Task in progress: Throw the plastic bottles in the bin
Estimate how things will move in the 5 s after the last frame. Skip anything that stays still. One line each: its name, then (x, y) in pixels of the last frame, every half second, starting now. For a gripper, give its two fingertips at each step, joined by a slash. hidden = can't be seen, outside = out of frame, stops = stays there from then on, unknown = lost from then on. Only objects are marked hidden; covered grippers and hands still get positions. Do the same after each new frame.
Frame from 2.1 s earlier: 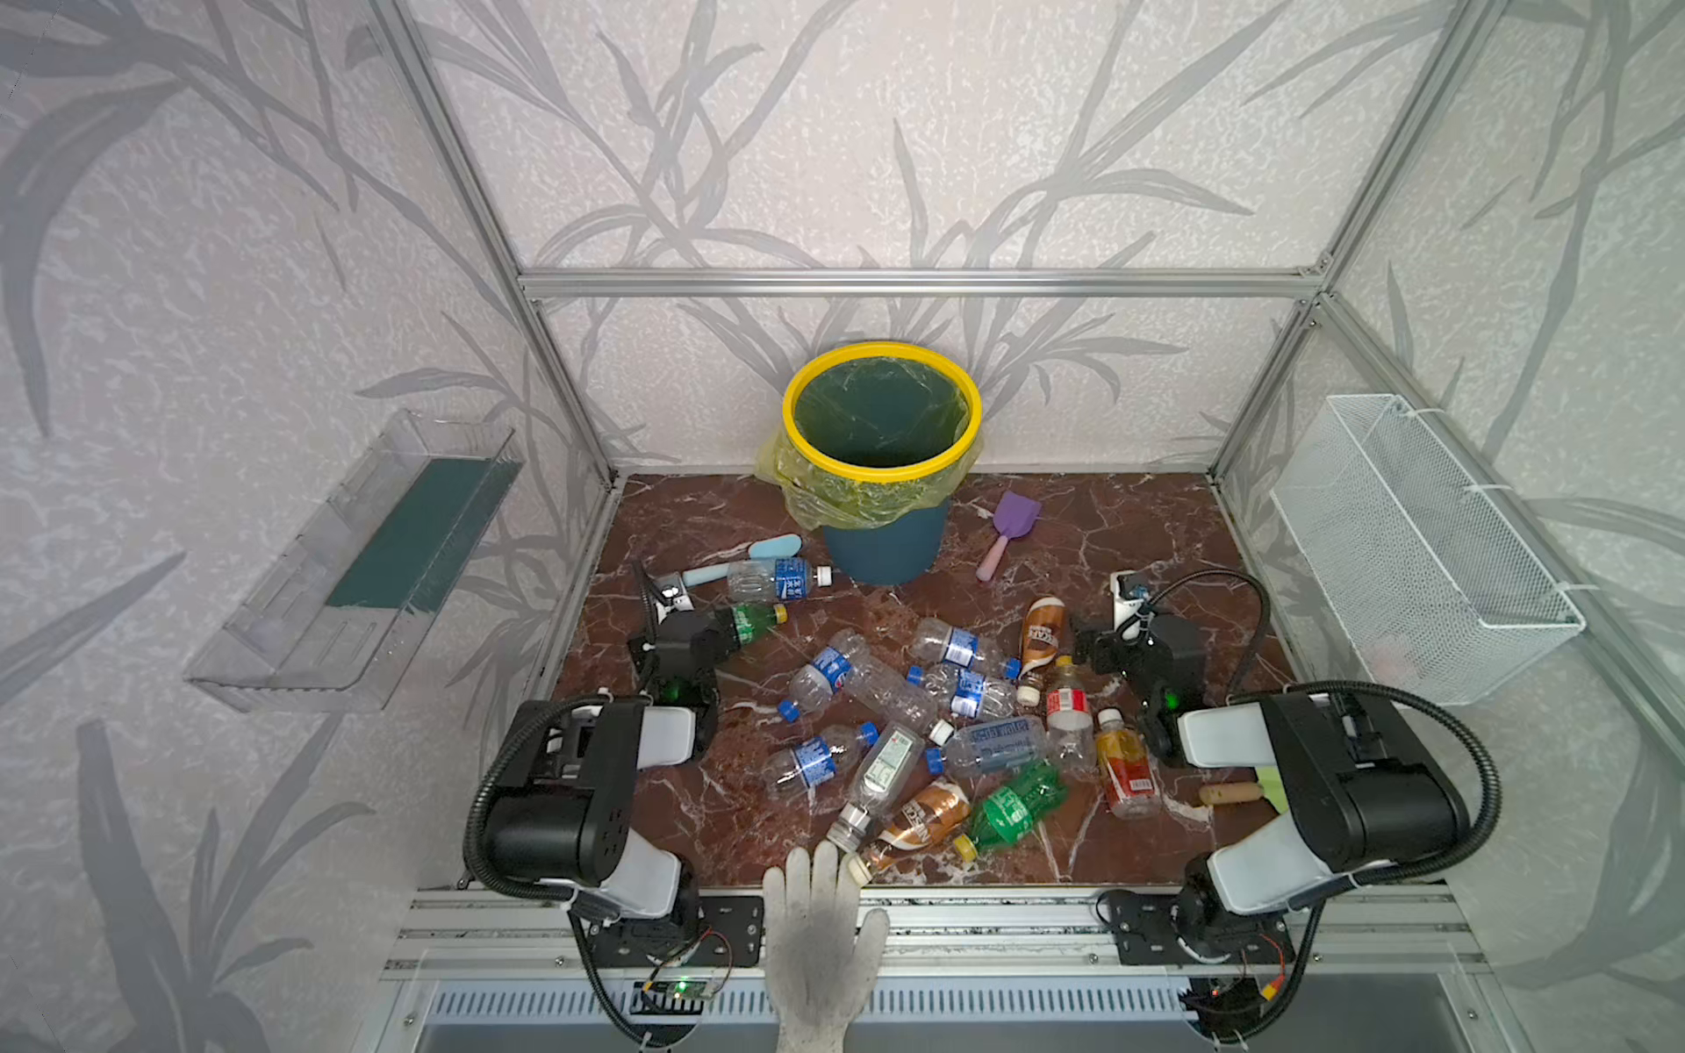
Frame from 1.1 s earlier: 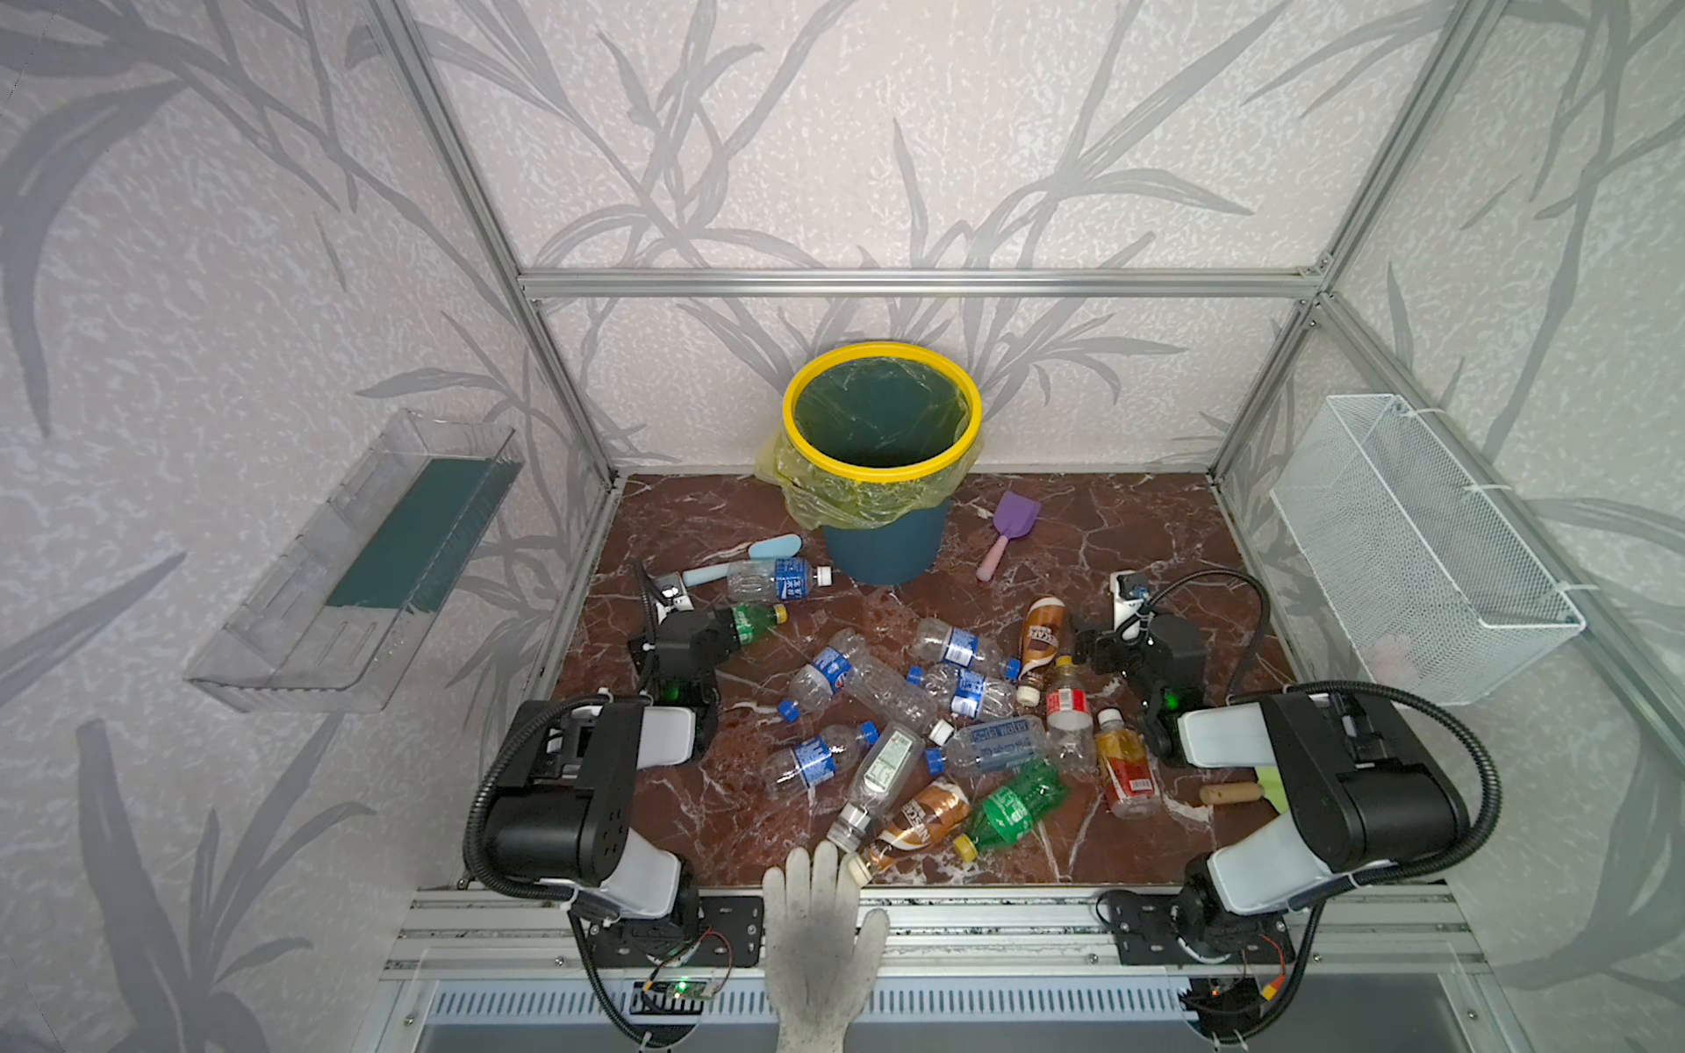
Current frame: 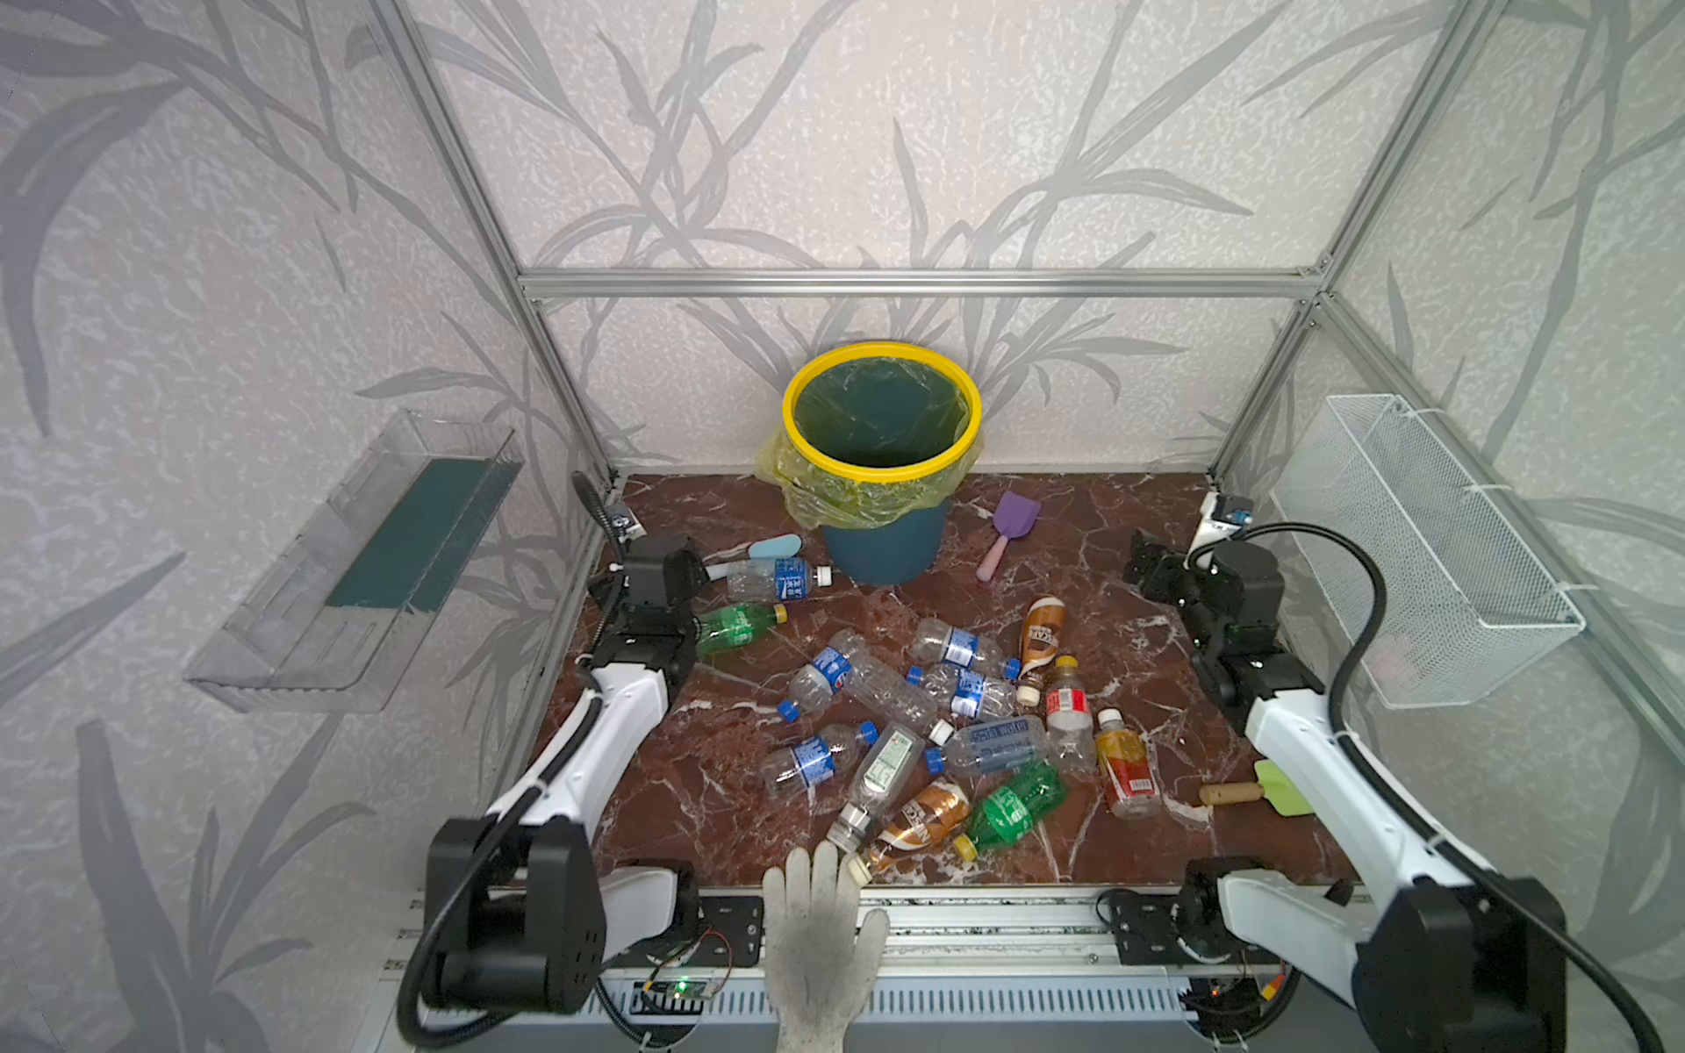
bottle with yellow and red label: (1124, 761) (1124, 761) (1124, 761) (1124, 761) (1126, 762) (1131, 751) (1082, 612) (989, 374) (874, 463) hidden hidden
robot's left gripper: (611, 572)/(670, 546) (651, 630)/(702, 602) (706, 699)/(754, 673) (711, 701)/(759, 674) (711, 702)/(760, 675) (711, 703)/(760, 676) (713, 703)/(762, 676) (716, 684)/(764, 657) (703, 671)/(753, 644) (706, 698)/(756, 670) (708, 711)/(756, 682)
robot's right gripper: (1134, 535)/(1196, 549) (1133, 643)/(1183, 668) (1119, 739)/(1177, 763) (1107, 756)/(1164, 780) (1104, 760)/(1155, 778) (1111, 759)/(1150, 772) (1105, 712)/(1143, 727) (980, 383)/(1015, 403) (1024, 428)/(1074, 458) (1028, 627)/(1079, 649) (1025, 685)/(1076, 707)

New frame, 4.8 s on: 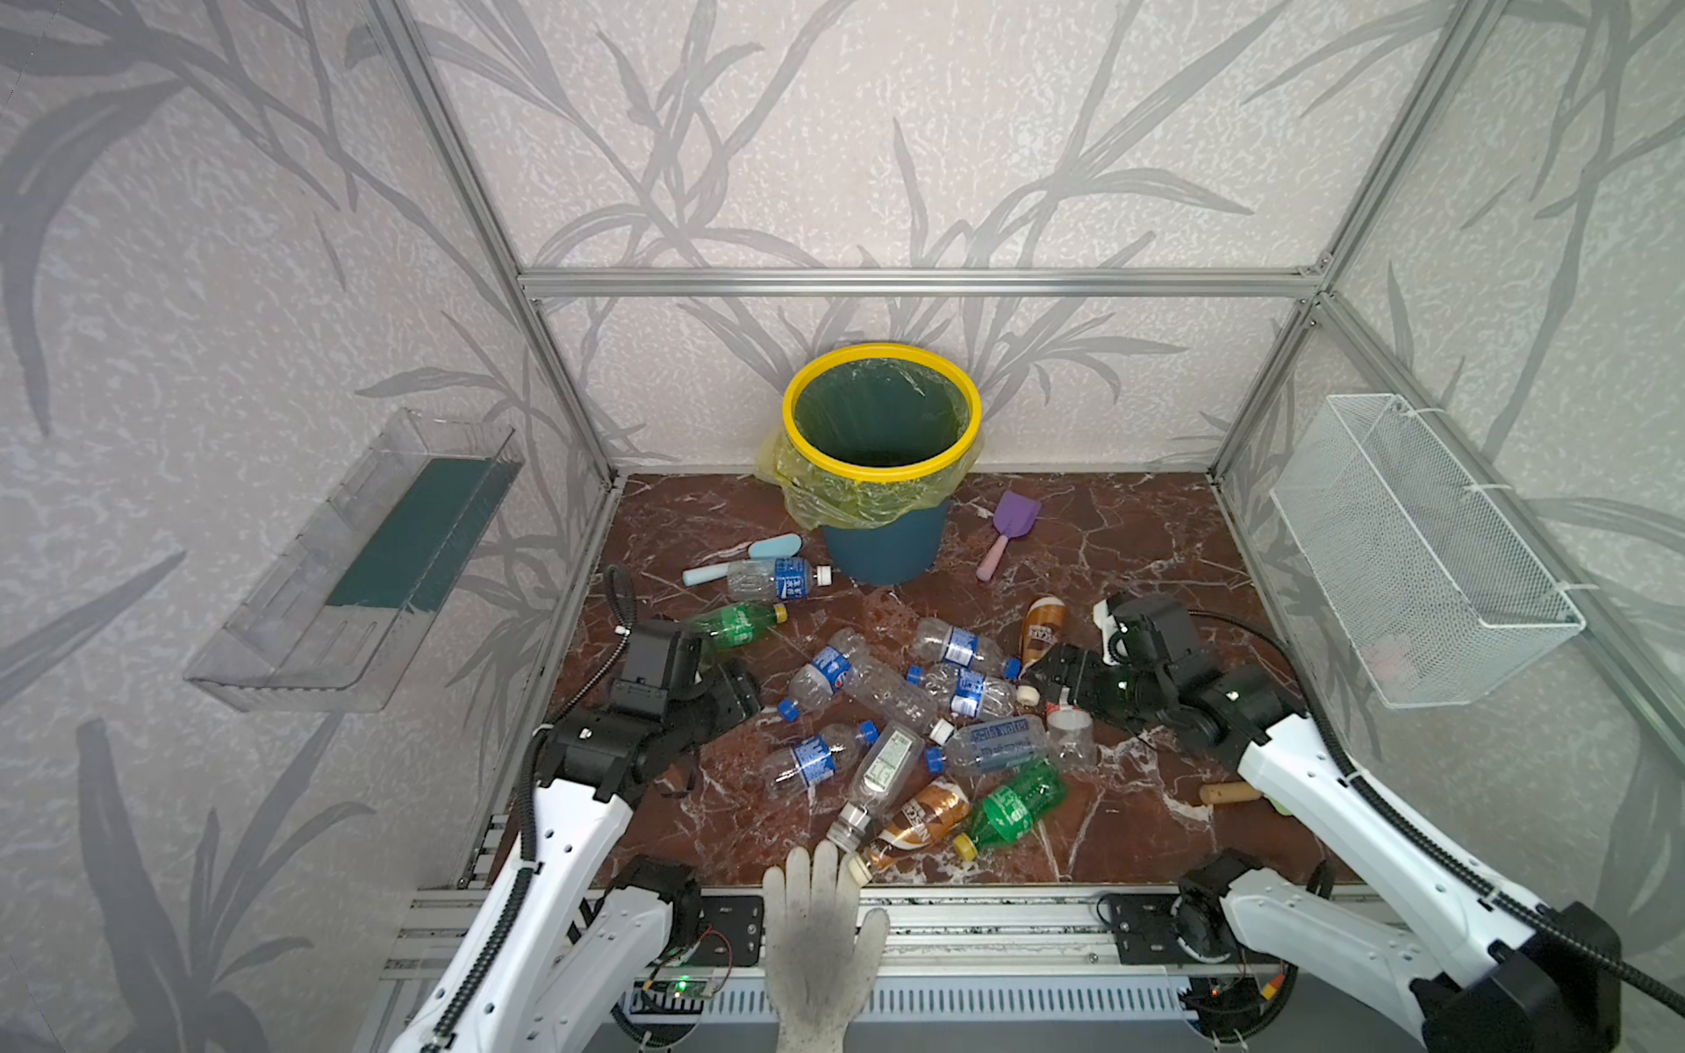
green bottle with yellow cap: (737, 624) (737, 624) (737, 624) (737, 624) (734, 627) (731, 636) (725, 660) (713, 705) (720, 663) (785, 379) hidden
robot's left gripper: (710, 714)/(759, 685) (696, 694)/(746, 658) (701, 671)/(715, 611) (716, 641)/(716, 579) (735, 653)/(735, 598) (731, 646)/(734, 610) (714, 688)/(729, 658) (686, 736)/(711, 710) (698, 720)/(725, 695) (776, 368)/(816, 341) (746, 408)/(799, 366)
robot's right gripper: (1028, 674)/(1078, 696) (1023, 686)/(1073, 708) (1024, 687)/(1074, 709) (1029, 684)/(1080, 706) (1031, 688)/(1083, 709) (1029, 687)/(1081, 707) (1027, 686)/(1079, 706) (1026, 686)/(1077, 706) (1032, 694)/(1083, 715) (1048, 692)/(1100, 713) (1060, 697)/(1115, 719)

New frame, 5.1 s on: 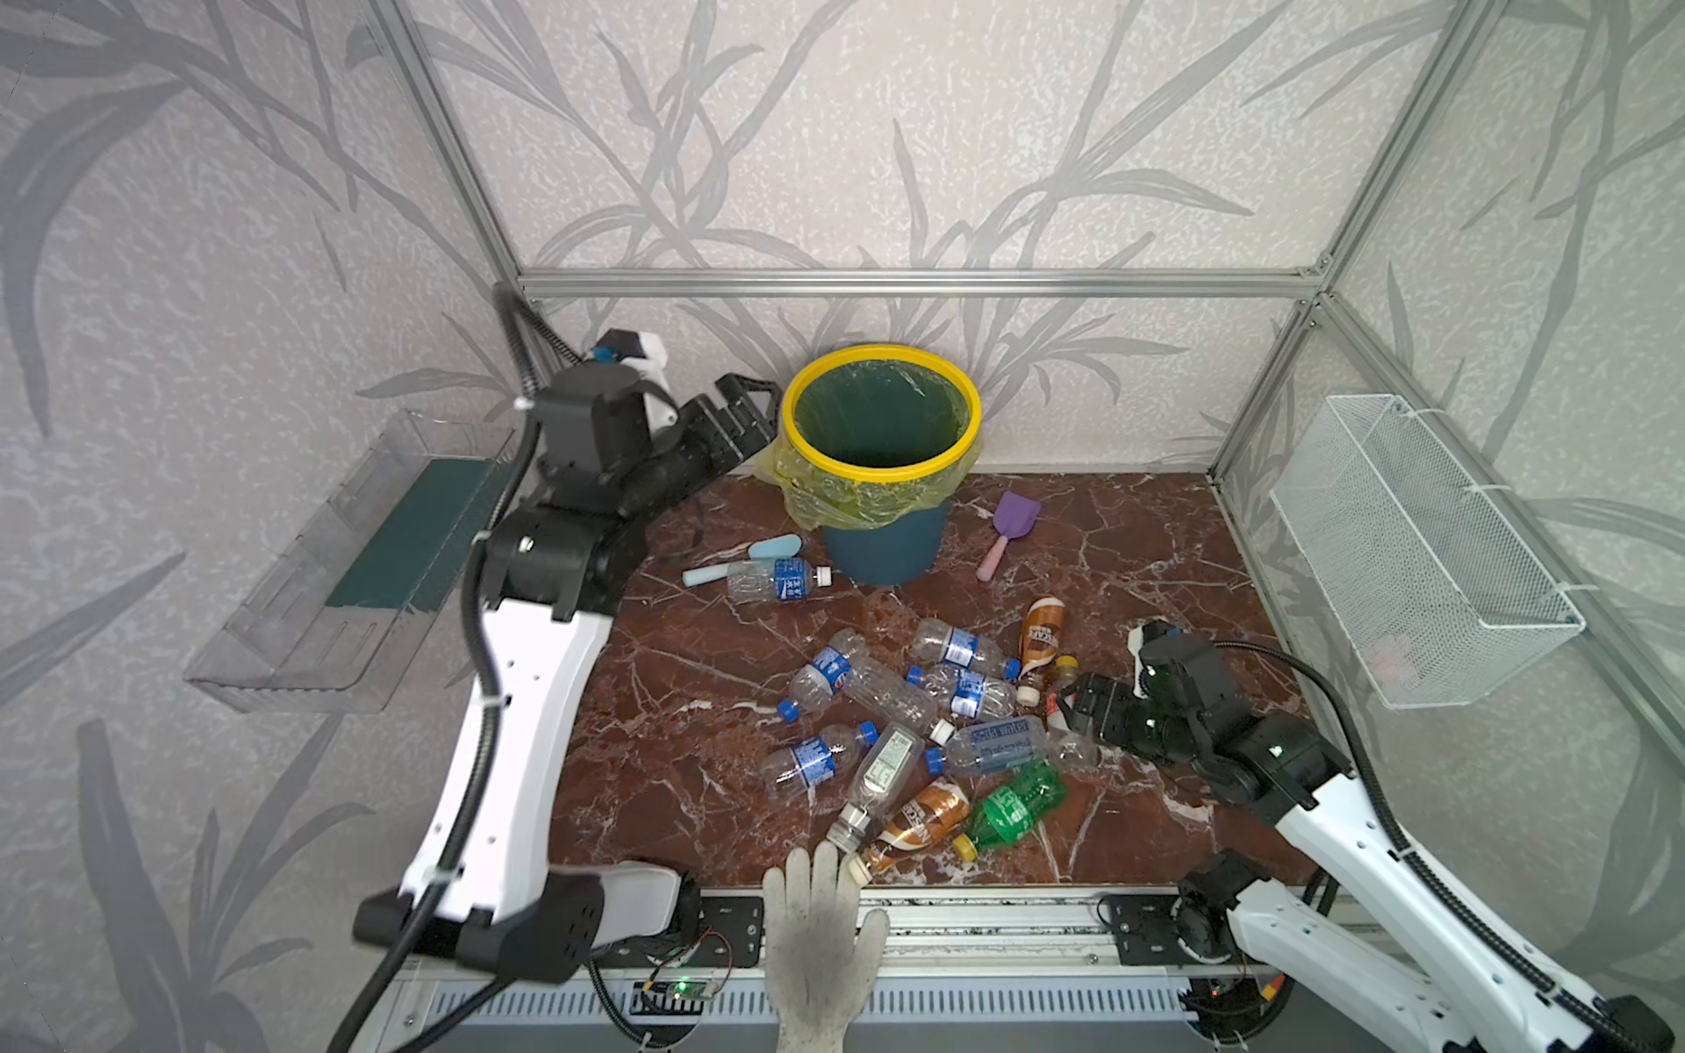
clear bottle with red label: (1069, 719) (1069, 719) (1069, 719) (1069, 719) (1069, 719) (1069, 719) (1071, 717) (1080, 722) (1077, 719) (958, 418) hidden
robot's left gripper: (721, 429)/(777, 390) (714, 618)/(770, 585) (712, 663)/(766, 627) (718, 682)/(770, 645) stops
robot's right gripper: (1059, 697)/(1114, 720) (1053, 696)/(1109, 720) (1065, 702)/(1117, 727) (1059, 713)/(1112, 732) (1058, 706)/(1111, 720) (1055, 703)/(1099, 716) (1052, 710)/(1092, 721) (1062, 719)/(1096, 728) (1062, 710)/(1092, 720) (961, 330)/(1004, 348) (1026, 504)/(1080, 521)

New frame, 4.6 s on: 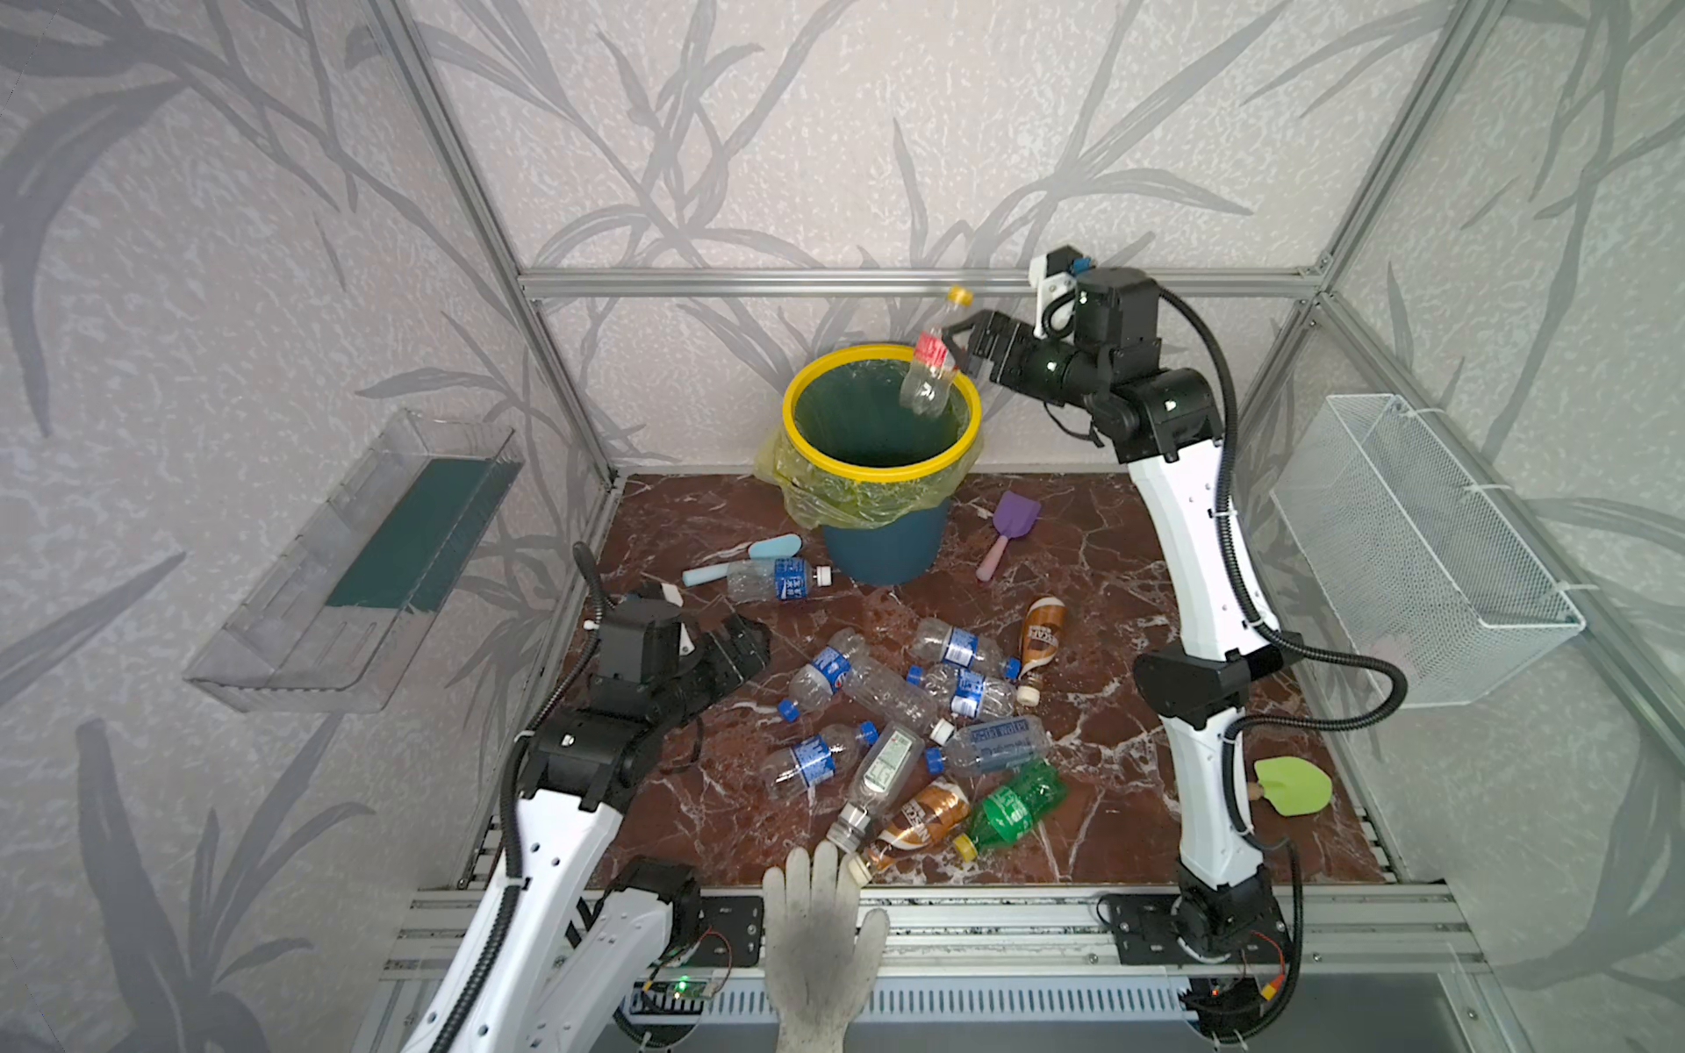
clear bottle with blue label and cap: (816, 761) (816, 761) (816, 761) (816, 761) (816, 761) (816, 761) (816, 761) (816, 761) (816, 766) (810, 777) (806, 724)
robot's left gripper: (716, 669)/(768, 631) (714, 694)/(766, 656) (717, 710)/(768, 670) (735, 741)/(783, 701) (759, 747)/(810, 720) (772, 703)/(833, 699) (778, 739)/(844, 748) (780, 761)/(842, 767) (789, 783)/(839, 786) (795, 795)/(834, 796) (781, 801)/(817, 797)
robot's right gripper: (948, 329)/(998, 351) (1036, 551)/(1088, 567) (1040, 671)/(1088, 691) (1036, 686)/(1081, 706) (1032, 688)/(1075, 708) stops

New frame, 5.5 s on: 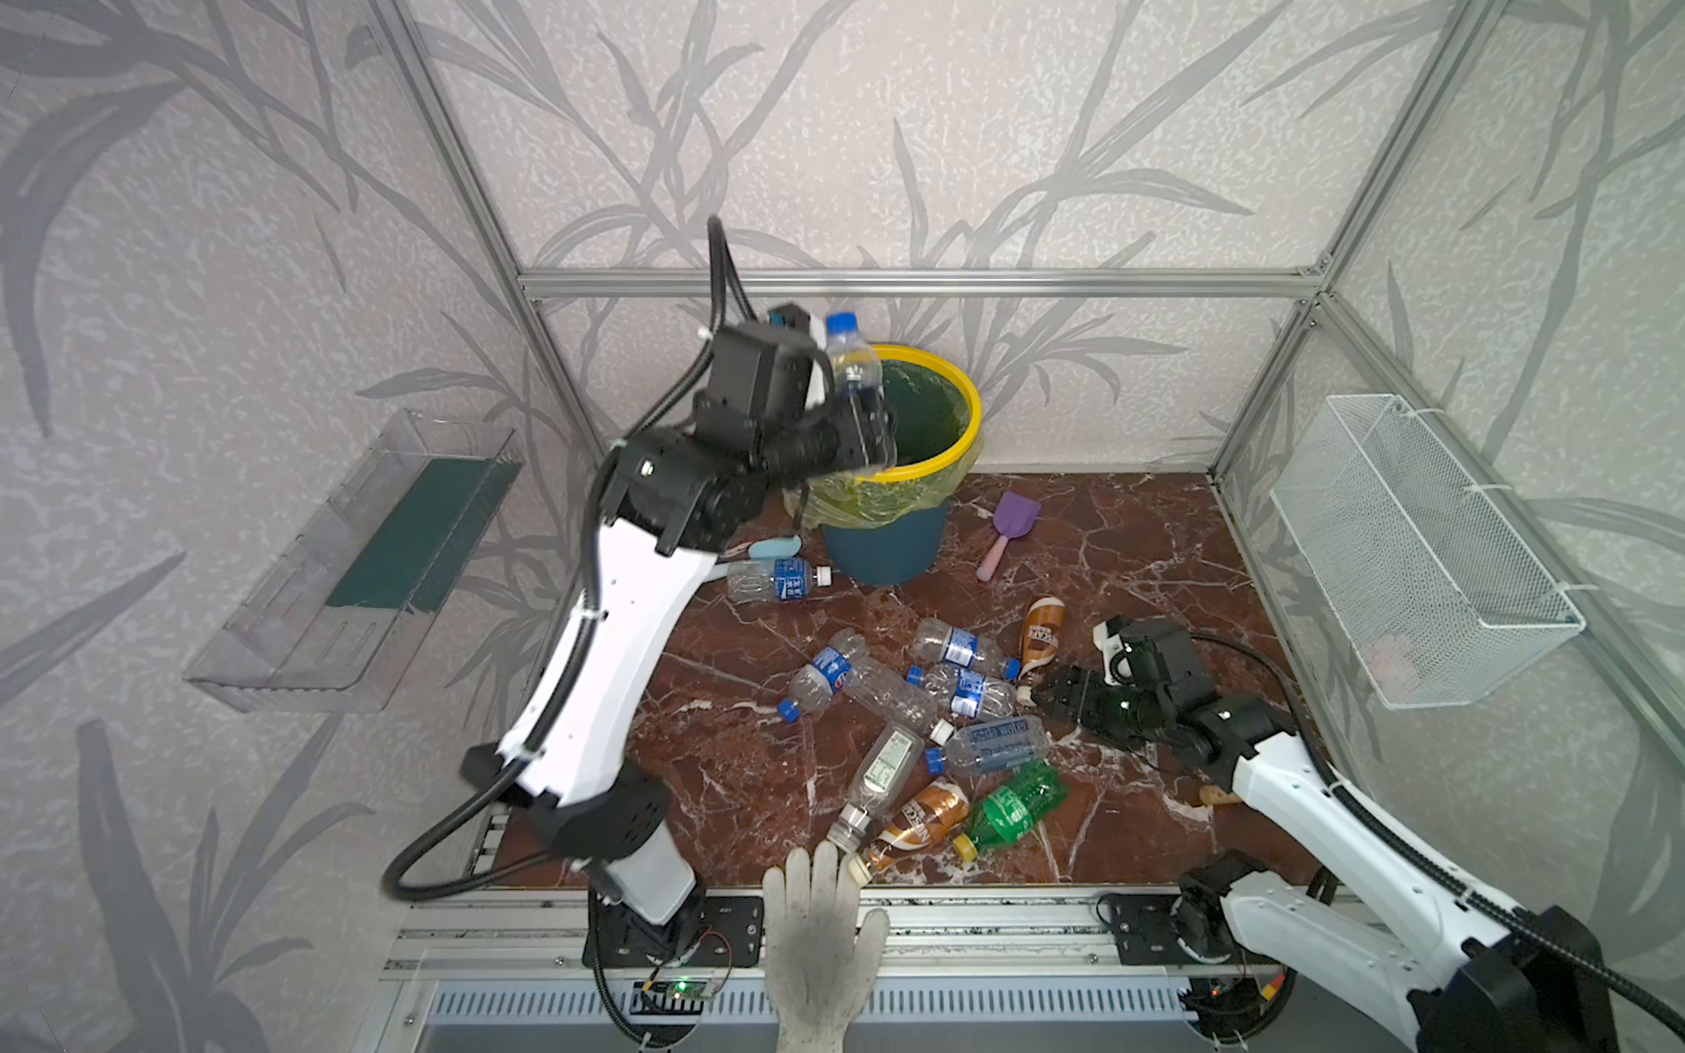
clear bottle with blue label and cap: (858, 398) (885, 432) (874, 466) stops
brown coffee bottle: (1040, 645) (1040, 645) (1040, 645) (1040, 645) (1040, 645) (1040, 645) (1047, 646) (1067, 658) (1092, 702) (1100, 708) hidden
robot's left gripper: (834, 436)/(893, 423) (724, 544)/(798, 528) (721, 719)/(783, 694) (740, 715)/(796, 689) (745, 721)/(800, 693) (751, 718)/(805, 690) (749, 718)/(803, 690) (749, 720)/(802, 691) (749, 720)/(802, 691) (750, 719)/(803, 691) (753, 685)/(808, 658)
robot's right gripper: (1033, 695)/(1074, 714) (1043, 701)/(1087, 721) (1040, 703)/(1087, 726) (1054, 704)/(1106, 729) (1046, 666)/(1091, 689) (1031, 625)/(1075, 646) (1025, 633)/(1063, 649) (1045, 639)/(1075, 650) (1073, 701)/(1104, 712) (1056, 639)/(1089, 646) (976, 358)/(1035, 379)

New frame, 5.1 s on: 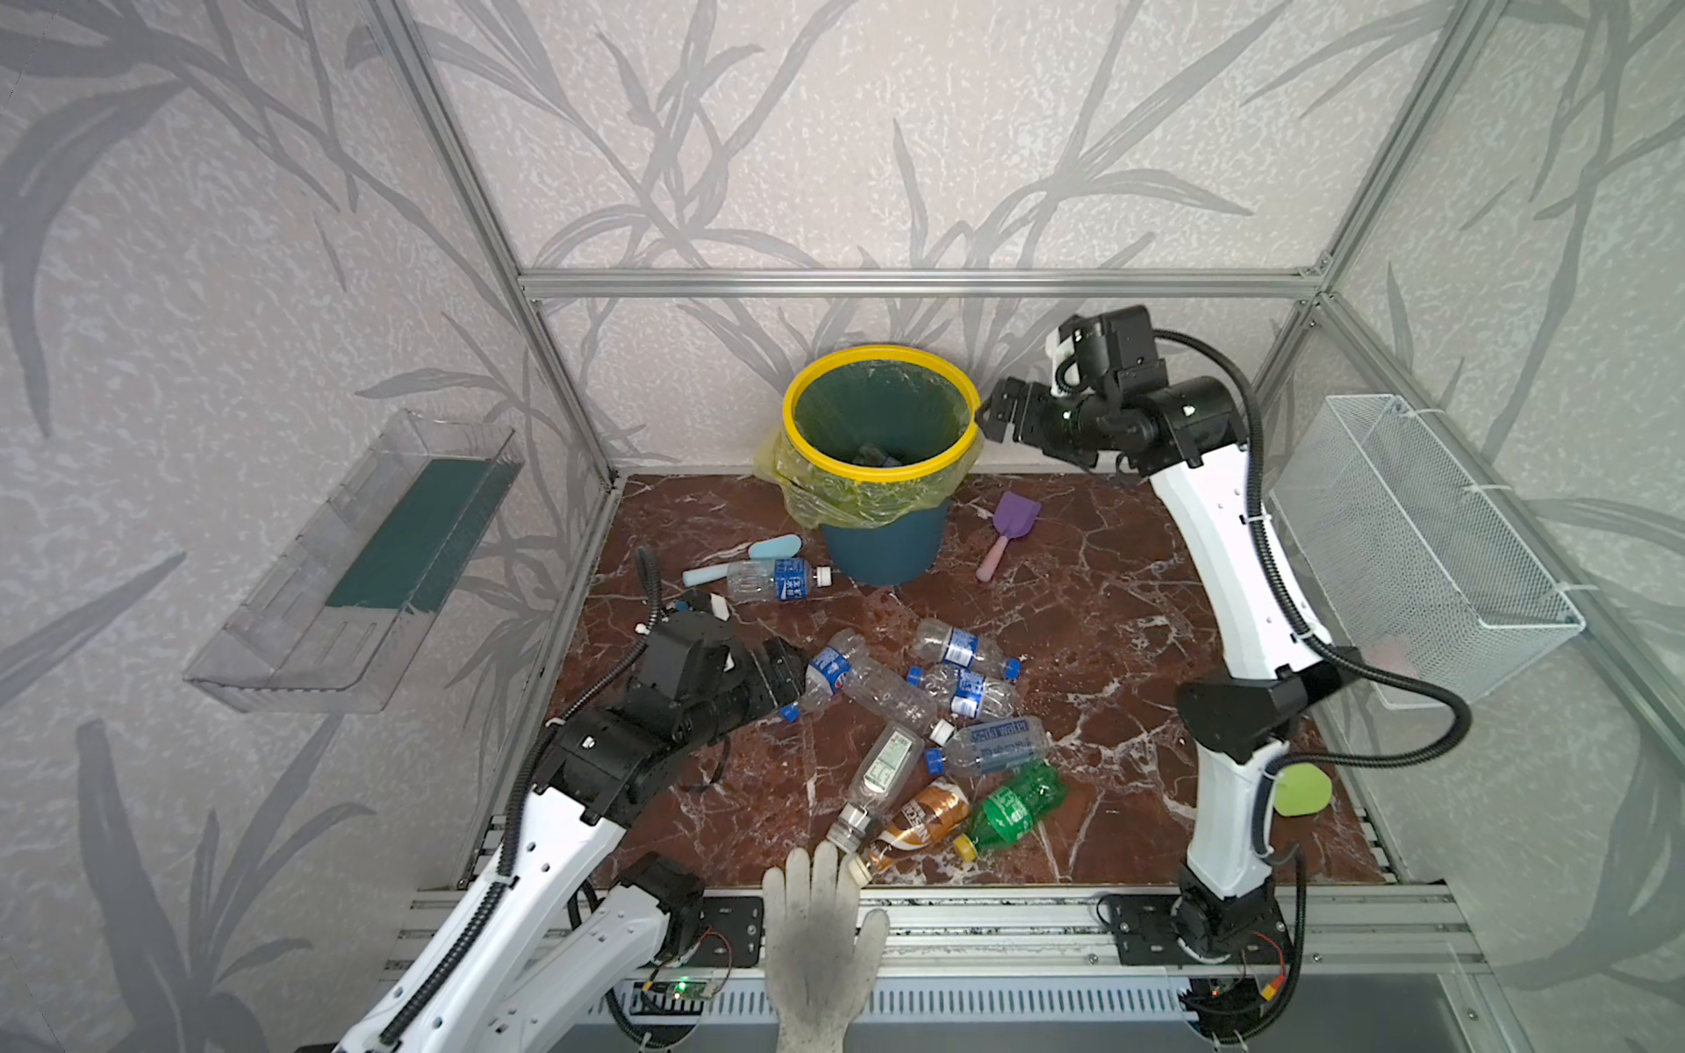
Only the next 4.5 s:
clear bottle with blue label and cap: (824, 674) (824, 674) (824, 674) (824, 674) (824, 674) (824, 674) (821, 667) (811, 667) (780, 724) (785, 634)
robot's left gripper: (750, 684)/(806, 657) (746, 705)/(801, 678) (747, 717)/(803, 690) (750, 700)/(812, 682) (764, 683)/(824, 675) (778, 673)/(835, 669) (796, 669)/(846, 668) (801, 678)/(827, 677) (768, 742)/(795, 736) (756, 757)/(784, 748)
robot's right gripper: (975, 414)/(1036, 433) (1036, 612)/(1092, 628) (1037, 676)/(1087, 695) (1038, 697)/(1086, 717) stops

